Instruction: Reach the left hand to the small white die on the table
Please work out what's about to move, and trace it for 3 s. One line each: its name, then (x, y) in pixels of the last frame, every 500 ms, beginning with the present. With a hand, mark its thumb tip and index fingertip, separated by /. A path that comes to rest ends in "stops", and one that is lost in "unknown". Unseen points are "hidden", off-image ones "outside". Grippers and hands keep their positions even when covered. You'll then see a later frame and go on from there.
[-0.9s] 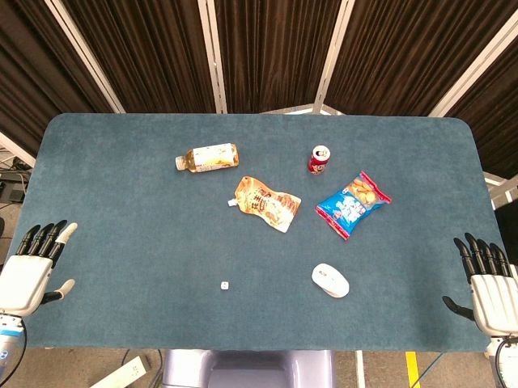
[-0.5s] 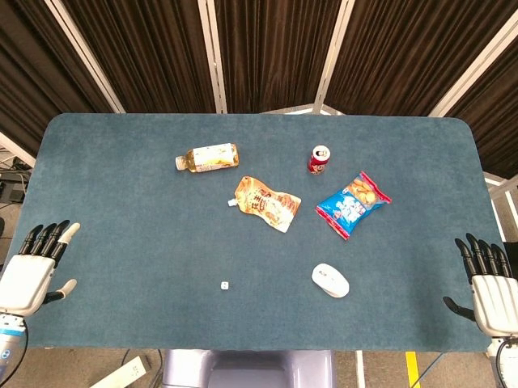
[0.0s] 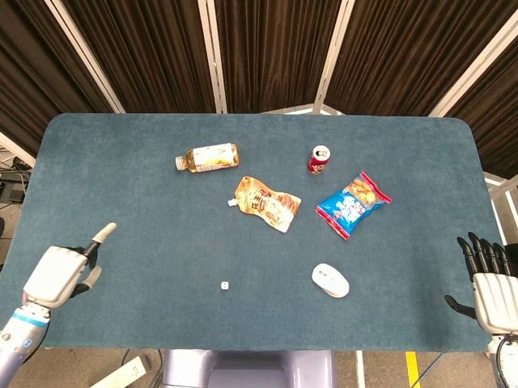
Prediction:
small white die: (224, 285) (224, 285) (224, 285) (224, 285) (224, 285) (219, 286) (210, 286)
left robot hand: (99, 268)/(114, 225) (154, 280)/(185, 252) (188, 294)/(219, 274) (197, 298)/(226, 279) (202, 303)/(231, 285) (195, 304)/(225, 283) (182, 302)/(210, 280)
right robot hand: (446, 297)/(459, 238) (451, 294)/(466, 236) (459, 294)/(478, 236) (461, 295)/(480, 236) (461, 295)/(480, 237) (461, 295)/(479, 237) (459, 297)/(476, 238)

